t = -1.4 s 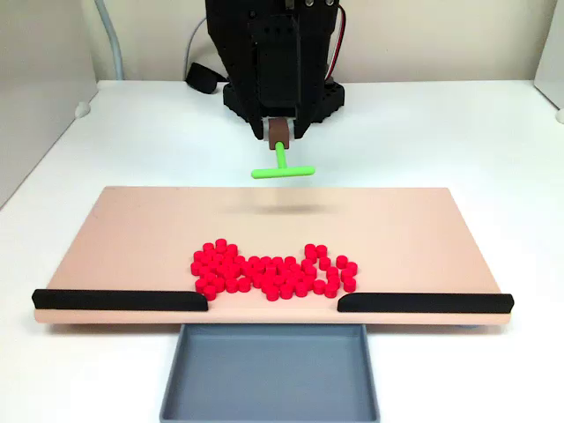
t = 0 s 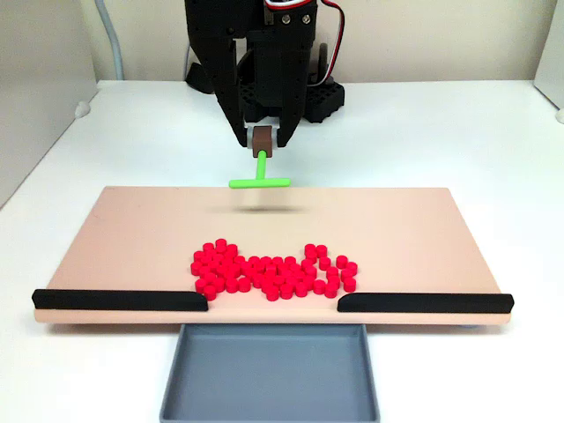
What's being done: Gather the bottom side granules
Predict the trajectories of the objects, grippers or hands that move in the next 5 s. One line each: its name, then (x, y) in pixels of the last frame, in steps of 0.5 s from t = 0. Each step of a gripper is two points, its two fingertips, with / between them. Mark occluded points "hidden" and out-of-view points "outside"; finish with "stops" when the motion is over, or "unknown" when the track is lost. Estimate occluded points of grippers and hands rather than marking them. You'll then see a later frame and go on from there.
green T-shaped scraper with brown handle: (261, 160) (260, 160) (262, 160) (241, 162) (224, 184) (223, 201) (227, 210) (229, 211) (231, 216) (231, 221) (231, 226)
gripper: (250, 148)/(262, 149) (248, 148)/(261, 149) (251, 149)/(264, 150) (232, 150)/(244, 150) (208, 174)/(220, 174) (211, 191)/(224, 192) (221, 205)/(234, 205) (226, 208)/(237, 209) (227, 214)/(238, 214) (227, 222)/(238, 222) (226, 228)/(238, 229)

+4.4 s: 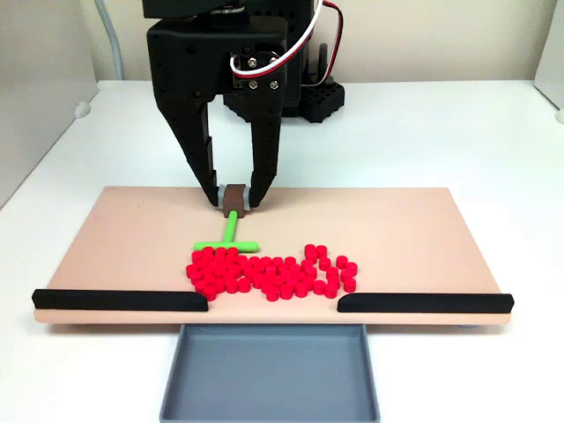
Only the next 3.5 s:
green T-shaped scraper with brown handle: (231, 220) (231, 225) (231, 227) (241, 208) (255, 159) (272, 147) (284, 141) (290, 137)
gripper: (227, 220)/(239, 221) (226, 228)/(238, 229) (228, 229)/(240, 229) (237, 214)/(251, 215) (245, 150)/(258, 151) (260, 134)/(273, 134) (273, 131)/(286, 132) (278, 125)/(290, 125)

